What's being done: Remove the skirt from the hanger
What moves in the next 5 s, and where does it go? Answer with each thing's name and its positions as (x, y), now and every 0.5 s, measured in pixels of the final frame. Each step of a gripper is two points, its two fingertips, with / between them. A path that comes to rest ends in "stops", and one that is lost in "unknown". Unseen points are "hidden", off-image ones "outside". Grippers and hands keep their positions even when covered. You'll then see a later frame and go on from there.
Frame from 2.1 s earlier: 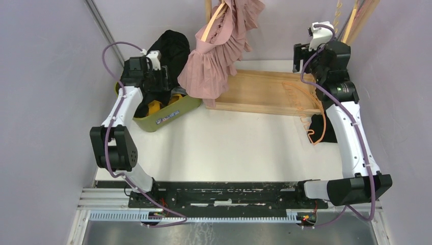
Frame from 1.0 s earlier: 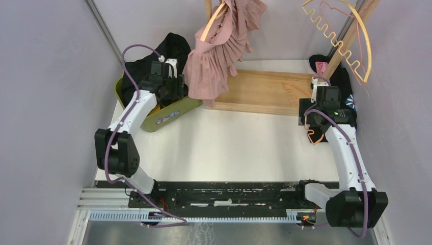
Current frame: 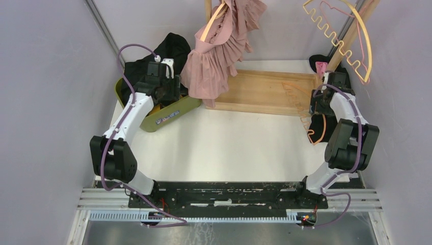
orange wavy hanger: (307, 110) (304, 109) (291, 105) (279, 101) (263, 77) (289, 44) (315, 24) (325, 17) (323, 15) (325, 16) (321, 21)
yellow wavy hanger: (342, 37) (344, 36) (344, 36) (343, 36) (343, 36) (344, 36) (345, 33) (346, 32) (345, 32) (352, 31) (348, 31)
robot's left gripper: (165, 94)/(179, 95) (165, 96)/(179, 97) (166, 96)/(179, 97) (167, 95)/(179, 96) (164, 94)/(178, 95) (165, 94)/(178, 95) (169, 93)/(182, 94) (169, 93)/(182, 94) (169, 93)/(182, 95) (165, 91)/(184, 94) (159, 73)/(179, 75)
robot's right gripper: (313, 114)/(328, 116) (317, 130)/(327, 132) (318, 121)/(318, 121) (300, 122)/(300, 122) (283, 82)/(283, 81) (324, 49)/(324, 48) (353, 30)/(353, 30) (343, 26)/(344, 26) (333, 35)/(340, 33) (322, 43)/(351, 36) (295, 43)/(318, 37)

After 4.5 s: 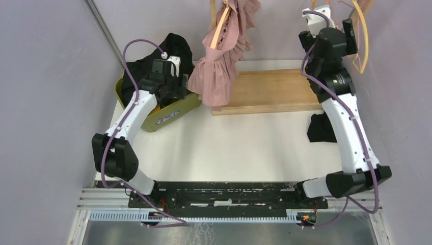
pink ruffled skirt: (223, 54) (223, 54) (222, 55) (221, 57) (226, 59) (228, 58) (233, 54) (225, 52) (229, 51) (238, 51) (254, 68)
light wooden hanger: (222, 23) (222, 23) (222, 23) (221, 23) (226, 22) (229, 20) (233, 19) (230, 19) (233, 18) (241, 16) (256, 33)
orange wavy hanger: (325, 16) (321, 21) (320, 28) (323, 28) (324, 27) (322, 28) stops
robot's left gripper: (165, 91)/(184, 94) (158, 72)/(179, 74) (163, 62)/(184, 65) (168, 72)/(188, 76) (190, 79)/(208, 85) (203, 76)/(221, 84) (193, 72)/(213, 80) stops
robot's right gripper: (322, 43)/(351, 36) (293, 43)/(314, 38) (253, 43)/(274, 36) (226, 34)/(244, 28) (219, 28)/(238, 22) (221, 29)/(239, 23) (234, 27)/(250, 24) (230, 32)/(232, 32) (233, 32)/(236, 31) (244, 26)/(248, 24) (261, 44)/(264, 43)

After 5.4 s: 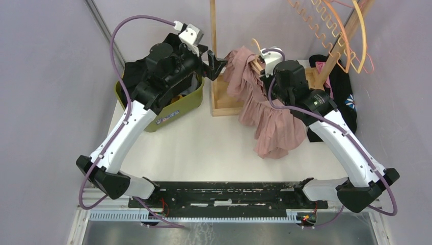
pink ruffled skirt: (265, 108) (263, 118) (262, 117) (261, 117) (258, 120) (268, 129) (275, 135) (277, 136) (279, 136) (276, 135) (273, 133)
light wooden hanger: (261, 69) (258, 77) (257, 78) (257, 80) (257, 86) (264, 94) (268, 97) (269, 97) (271, 97) (267, 95) (263, 93)
robot's left gripper: (210, 48)/(228, 61) (241, 68)/(255, 81) (242, 73)/(256, 85) (247, 71)/(247, 71) (246, 63)/(246, 63) (248, 74)/(248, 74) (247, 80)/(247, 80) (242, 83)/(242, 83) (242, 83)/(242, 83) (241, 86)/(241, 86) (239, 86)/(239, 86)
robot's right gripper: (264, 85)/(267, 83) (263, 93)/(266, 92) (264, 97)/(267, 96) (262, 96)/(265, 95) (257, 106)/(260, 104) (272, 116)/(274, 115) (280, 119)/(283, 117) (285, 119)/(288, 118) (289, 120)/(292, 119) (288, 121)/(291, 119) (281, 116)/(284, 115)

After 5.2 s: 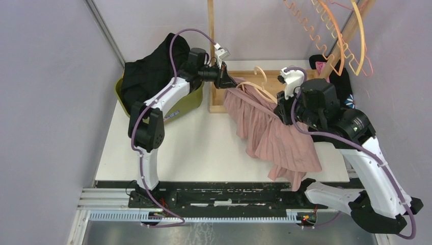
pink ruffled skirt: (272, 133) (260, 123) (249, 115) (242, 112) (241, 104) (242, 102) (244, 100) (243, 97) (244, 92) (243, 91) (242, 88)
light wooden hanger: (261, 93) (248, 83) (237, 73) (235, 68) (236, 64) (238, 64) (239, 64) (242, 60) (243, 53) (246, 53) (251, 54)
robot's left gripper: (236, 85)/(236, 85) (243, 85)/(243, 85) (235, 82)/(235, 82) (239, 87)/(242, 89) (235, 83)/(245, 94) (235, 91)/(243, 105) (246, 89)/(254, 104) (258, 96)/(258, 96) (263, 100)/(263, 100) (268, 101)/(268, 101) (263, 102)/(264, 103)
robot's right gripper: (275, 110)/(278, 108) (263, 98)/(265, 97) (242, 89)/(244, 88) (243, 81)/(246, 80) (243, 74)/(246, 73) (247, 73)/(249, 72) (245, 75)/(248, 74) (248, 74)/(250, 73) (242, 62)/(245, 61) (247, 57)/(250, 57) (247, 60)/(250, 60)

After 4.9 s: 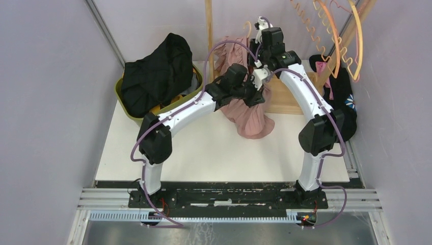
pink ruffled skirt: (242, 91) (242, 72) (237, 89) (236, 88) (237, 89) (237, 89) (236, 88) (236, 89) (210, 84) (183, 79) (155, 74)
light wooden hanger: (250, 53) (262, 64) (265, 73) (277, 76) (279, 76) (281, 76) (281, 76) (281, 76) (282, 73) (283, 70) (284, 67)
robot's left gripper: (264, 102)/(265, 103) (239, 95)/(240, 96) (226, 96)/(227, 97) (226, 49)/(226, 49) (218, 66)/(232, 74) (219, 83)/(234, 87) (221, 92)/(235, 95) (230, 98)/(230, 98) (186, 34)/(186, 34) (140, 31)/(140, 31) (137, 21)/(137, 21)
robot's right gripper: (246, 60)/(249, 60) (261, 61)/(263, 61) (267, 66)/(270, 66) (279, 71)/(282, 71) (281, 70)/(284, 70) (282, 71)/(285, 70) (282, 72)/(285, 71) (282, 72)/(285, 71) (282, 73)/(285, 73) (282, 73)/(285, 72) (283, 65)/(286, 64)

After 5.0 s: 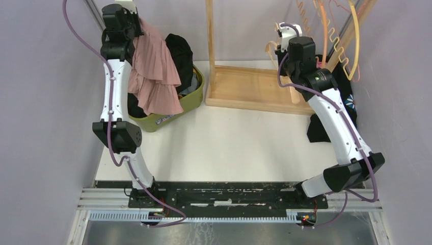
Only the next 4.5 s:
pink ruffled skirt: (153, 73) (154, 89) (156, 95) (158, 93) stops
light wooden hanger: (284, 66) (285, 46) (285, 33) (284, 27) (284, 25) (282, 30) (283, 32) (286, 32) (290, 32) (293, 32)
orange wavy hanger: (315, 30) (320, 29) (323, 28) stops
large black garment: (162, 73) (166, 79) stops
robot's left gripper: (137, 21)/(137, 21) (164, 77)/(164, 77) (165, 78)/(166, 78) (166, 66)/(183, 68) (157, 47)/(178, 51) (156, 52)/(176, 55) (156, 54)/(176, 57) (159, 55)/(179, 58) (164, 58)/(184, 62) (161, 58)/(181, 62)
robot's right gripper: (282, 62)/(285, 62) (284, 36)/(288, 36) (286, 26)/(290, 26) (288, 12)/(291, 12) (284, 12)/(287, 12) (281, 17)/(284, 18) (279, 35)/(281, 36) (282, 44)/(285, 44) (295, 35)/(298, 35) (290, 14)/(294, 14)

